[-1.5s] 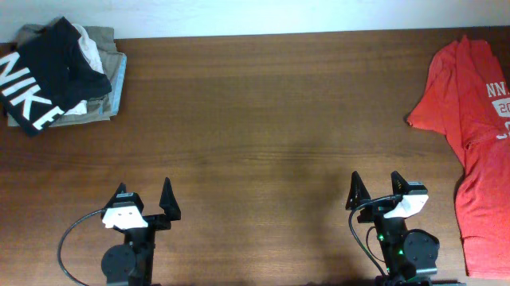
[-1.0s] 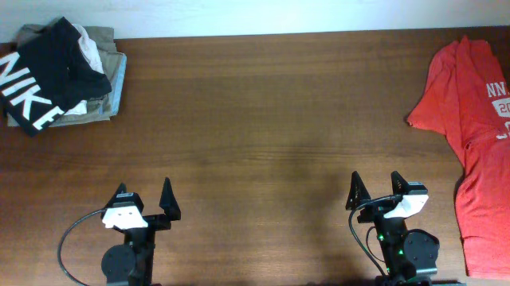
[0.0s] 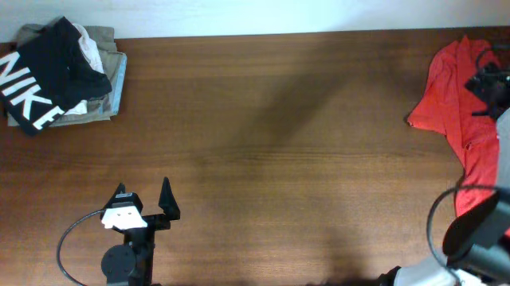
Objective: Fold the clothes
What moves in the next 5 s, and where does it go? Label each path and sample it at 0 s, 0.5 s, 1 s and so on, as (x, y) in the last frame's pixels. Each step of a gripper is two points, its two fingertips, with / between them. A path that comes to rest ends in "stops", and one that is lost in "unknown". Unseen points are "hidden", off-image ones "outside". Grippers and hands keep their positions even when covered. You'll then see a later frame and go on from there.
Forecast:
red t-shirt: (488, 151) (488, 151) (488, 151) (488, 151) (339, 164) (279, 169) stops
robot's left gripper: (124, 185)/(164, 179) (124, 185)/(164, 179) (124, 185)/(164, 179) (124, 185)/(164, 179) (124, 185)/(164, 179) (124, 185)/(164, 179) (147, 151)/(188, 161) (205, 146)/(241, 144) (207, 170)/(229, 168) (208, 166)/(228, 164) (218, 167)/(238, 168)
robot's right gripper: (483, 81)/outside (462, 132)/(481, 148) (461, 138)/(472, 147) (433, 101)/(433, 102) (205, 144)/(205, 144) (304, 104)/(335, 117) (358, 99)/(386, 121) stops

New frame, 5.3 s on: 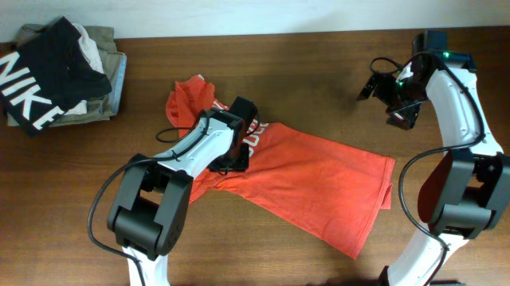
red t-shirt: (279, 169) (279, 170) (286, 170) (277, 167) (255, 165) (235, 165) (235, 165) (235, 165) (249, 181) (264, 198) (274, 195)
robot's left gripper: (221, 168)/(236, 168) (223, 170)/(230, 170) (221, 155)/(221, 155) (119, 84)/(119, 84) (73, 86)/(73, 86) (81, 95)/(81, 95) (81, 97)/(81, 97) (81, 97)/(81, 97) (83, 102)/(83, 102) (85, 105)/(85, 105) outside
robot's right gripper: (358, 98)/(386, 120) (358, 98)/(386, 120) (358, 98)/(386, 120) (359, 92)/(387, 114) (331, 157)/(374, 171) (272, 245)/(308, 253) (270, 240)/(296, 256) (279, 240)/(296, 251) (280, 247)/(300, 259) (324, 180)/(324, 180) outside

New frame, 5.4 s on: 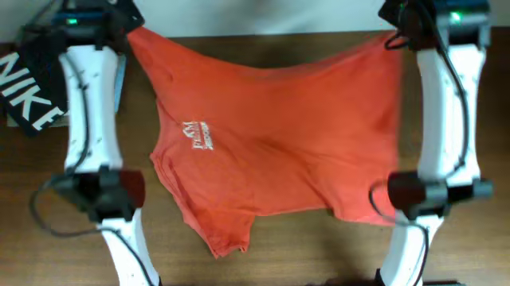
red t-shirt: (271, 137) (269, 147) (269, 148) (275, 145) (288, 143) stops
robot's left gripper: (122, 18)/(122, 17) (146, 108)/(186, 98) (188, 222)/(213, 221) (186, 246)/(204, 245) (165, 217)/(205, 211) (195, 238)/(202, 236) (183, 232)/(183, 232) (190, 223)/(190, 223) (190, 223)/(190, 223) (187, 224)/(187, 224) (170, 176)/(170, 176)
robot's right gripper: (398, 7)/(416, 17) (359, 63)/(367, 66) (336, 73)/(336, 73) (388, 73)/(389, 74) (425, 24)/(459, 49) (393, 12)/(439, 31) (421, 73)/(471, 93) (403, 204)/(427, 240) (413, 220)/(425, 248) (410, 230)/(411, 231) (440, 195)/(440, 195)

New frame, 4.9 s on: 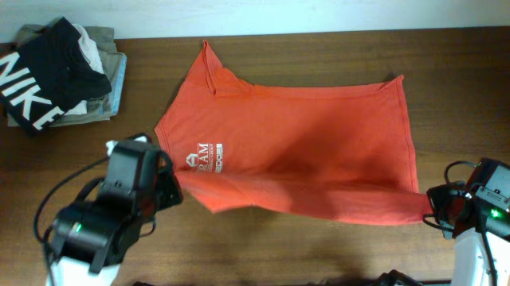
red t-shirt: (287, 143) (283, 136) (282, 134) (282, 134) (280, 138) (275, 145) stops
robot's left gripper: (164, 180)/(164, 180) (168, 153)/(168, 153) (151, 146)/(168, 137) (181, 177)/(181, 177) (168, 195)/(168, 195) (158, 193)/(183, 176) (205, 186)/(218, 177) (213, 171)/(213, 171) (217, 121)/(217, 121) (177, 148)/(211, 134) (173, 165)/(194, 150)
robot's right gripper: (441, 205)/(441, 205) (412, 159)/(412, 159) (411, 145)/(415, 149) (393, 173)/(393, 173) (388, 179)/(388, 179) (387, 153)/(417, 179) (382, 154)/(413, 177) (382, 154)/(413, 178) (382, 154)/(413, 177) (382, 155)/(413, 178) (380, 158)/(412, 181)

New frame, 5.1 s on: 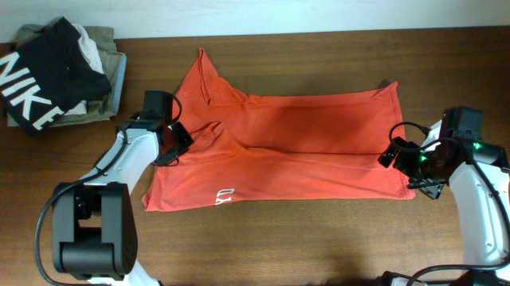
red t-shirt: (275, 145) (275, 145) (275, 145) (275, 145) (275, 145) (274, 145) (280, 155) (288, 165) stops
robot's left gripper: (179, 153)/(185, 149) (151, 121)/(183, 105) (166, 167)/(199, 154) (167, 169)/(199, 156) (166, 168)/(198, 156) (162, 171)/(196, 159) (172, 199)/(172, 199) (138, 175)/(169, 155) (221, 106)/(252, 97) (228, 110)/(239, 107) (229, 107)/(229, 107)
robot's right gripper: (380, 159)/(412, 181) (379, 162)/(411, 185) (364, 155)/(384, 172) (372, 150)/(389, 165) (387, 144)/(391, 148) (395, 156)/(409, 166) (388, 195)/(388, 195) (431, 157)/(463, 190) (416, 152)/(449, 180) (416, 151)/(450, 179) (413, 96)/(437, 116)

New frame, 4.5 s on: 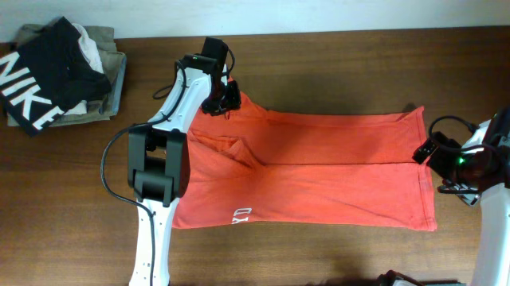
red t-shirt: (290, 166) (290, 166) (289, 165) (285, 163) (278, 170) (274, 183) (271, 189) (272, 190) (272, 189) (271, 188) (276, 179)
robot's left gripper: (227, 111)/(239, 107) (229, 107)/(229, 107) (229, 106)/(229, 106) (219, 105)/(219, 105) (188, 117)/(188, 117) (187, 184)/(187, 184) (156, 204)/(195, 200) (190, 186)/(190, 186) (190, 186)/(190, 186) (190, 186)/(190, 186) (175, 185)/(175, 185)
robot's right gripper: (416, 152)/(449, 180) (412, 100)/(437, 121) (398, 103)/(417, 119) (413, 110)/(413, 110) (426, 131)/(426, 131) (434, 159)/(434, 159) (427, 158)/(458, 184) (367, 159)/(395, 170) (378, 175)/(390, 179) (382, 172)/(382, 172) (411, 153)/(416, 155)

